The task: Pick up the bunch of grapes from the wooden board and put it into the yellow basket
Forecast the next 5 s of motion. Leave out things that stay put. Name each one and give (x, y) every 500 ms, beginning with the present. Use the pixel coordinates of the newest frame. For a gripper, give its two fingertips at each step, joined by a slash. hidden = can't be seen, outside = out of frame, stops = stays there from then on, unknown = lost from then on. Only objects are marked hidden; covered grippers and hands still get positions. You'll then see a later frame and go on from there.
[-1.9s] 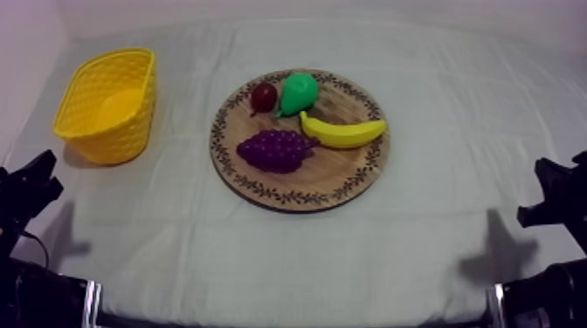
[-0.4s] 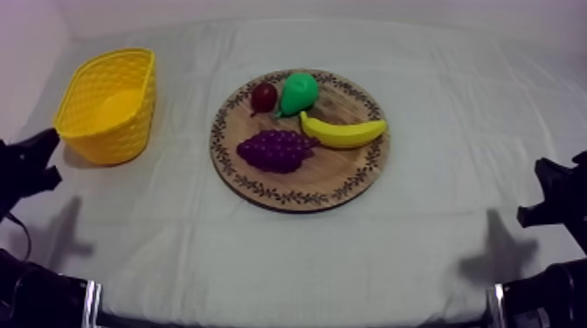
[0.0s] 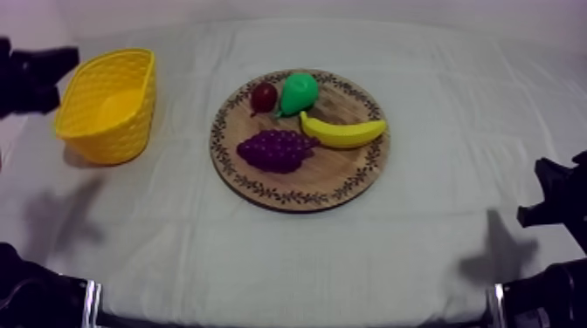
robot's left gripper: (79, 67)/(79, 67) (191, 6)/(191, 6) (253, 1)/(253, 1) (253, 41)/(253, 41) (211, 87)/(211, 87) (216, 97)/(216, 114) (213, 99)/(222, 156) (239, 118)/(248, 174) (265, 132)/(273, 184) (270, 132)/(281, 182) (272, 139)/(280, 174)

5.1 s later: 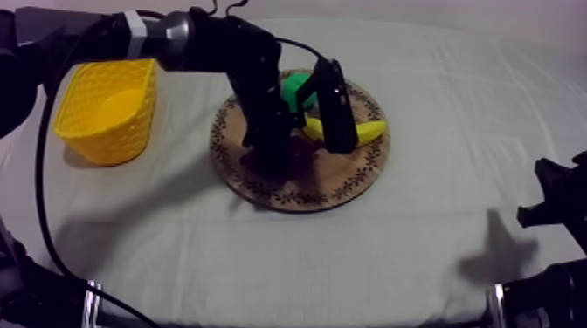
purple bunch of grapes: (279, 158) (278, 146) (210, 112) (142, 78) (92, 54) (109, 73) (121, 92) (125, 101) stops
robot's left gripper: (271, 139)/(280, 174) (264, 130)/(278, 168) (206, 59)/(233, 90) (112, 67)/(141, 83) (72, 60)/(101, 66) (97, 84)/(125, 90) (101, 82)/(133, 88) (91, 79)/(134, 87) (69, 105)/(94, 108) (67, 173)/(70, 173) (67, 184)/(67, 184)

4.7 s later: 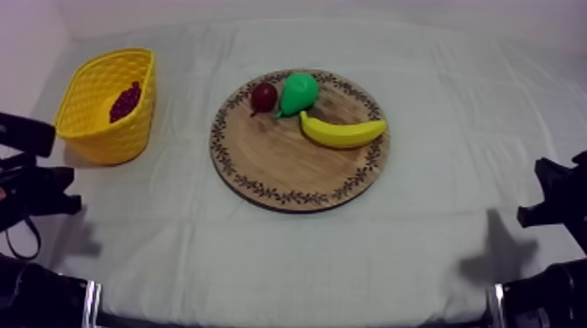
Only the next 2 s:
robot's left gripper: (69, 181)/(69, 181) (65, 178)/(65, 178) (61, 167)/(61, 167) stops

